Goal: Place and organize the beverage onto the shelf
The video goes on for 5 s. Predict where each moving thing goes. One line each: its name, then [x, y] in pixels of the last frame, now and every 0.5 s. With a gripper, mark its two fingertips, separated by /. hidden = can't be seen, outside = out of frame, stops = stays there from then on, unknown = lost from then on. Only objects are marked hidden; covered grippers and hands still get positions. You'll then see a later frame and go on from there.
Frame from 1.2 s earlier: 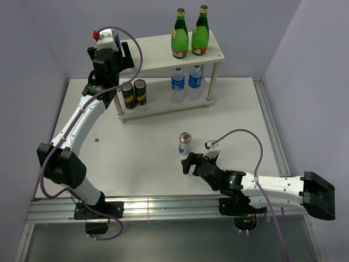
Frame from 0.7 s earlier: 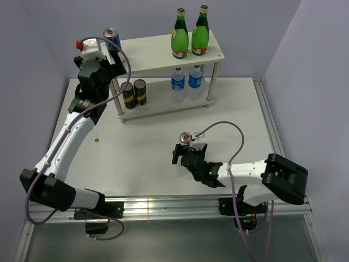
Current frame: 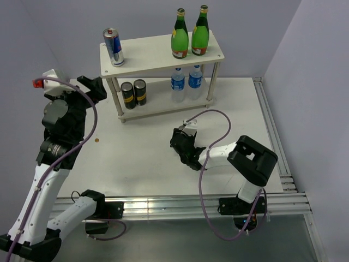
blue and silver Red Bull can: hidden [160, 98] [139, 57] [147, 52] [145, 52] [142, 51] [142, 49] [141, 45] [138, 46] [134, 47] [134, 47]
robot's left gripper: [78, 86]/[99, 78] [85, 117]/[105, 110] [90, 133]/[109, 127] stops
robot's right gripper: [174, 136]/[185, 137] [146, 90]/[160, 90] [127, 59]/[141, 58] [137, 49]/[152, 48] [137, 48]/[150, 47] [131, 45]/[152, 44] [129, 52]/[149, 51] [128, 53]/[148, 52] [123, 56]/[143, 53] [120, 58]/[140, 54] [127, 66]/[147, 63]

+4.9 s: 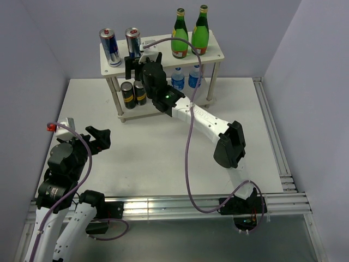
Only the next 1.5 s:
robot's left gripper: [89, 135]/[108, 130] [89, 135]/[108, 130] [96, 124]/[115, 121] [87, 95]/[107, 95]
robot's right gripper: [126, 64]/[146, 61] [134, 87]/[153, 83] [170, 128]/[192, 124] [201, 122]/[222, 121]

